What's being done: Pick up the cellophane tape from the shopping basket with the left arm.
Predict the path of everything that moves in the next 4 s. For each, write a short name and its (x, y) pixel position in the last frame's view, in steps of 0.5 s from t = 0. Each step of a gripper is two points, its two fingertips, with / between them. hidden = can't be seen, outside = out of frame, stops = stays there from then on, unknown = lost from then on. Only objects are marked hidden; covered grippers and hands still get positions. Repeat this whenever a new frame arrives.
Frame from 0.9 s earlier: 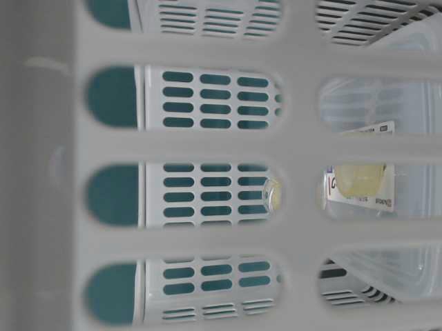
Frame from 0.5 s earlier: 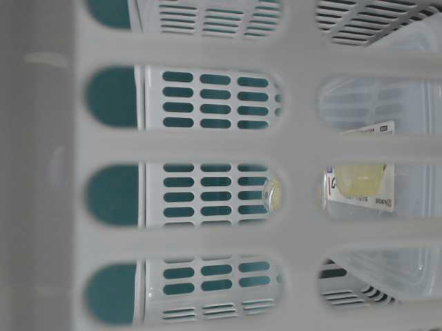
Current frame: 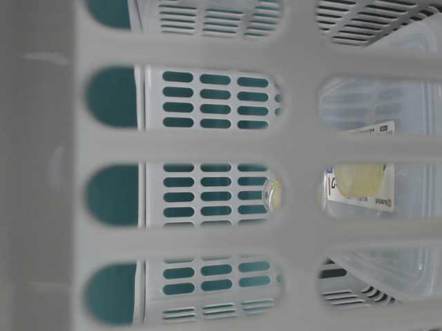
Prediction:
yellowish cellophane tape roll: (359, 165) (359, 165) (359, 165) (359, 165) (364, 165) (223, 160) (102, 153) (84, 154) (85, 155)
black robot gripper: outside (185, 207)/(186, 240) (254, 173)/(258, 202) (349, 147)/(355, 175) (387, 153)/(393, 171) (240, 150)/(245, 165) outside outside outside

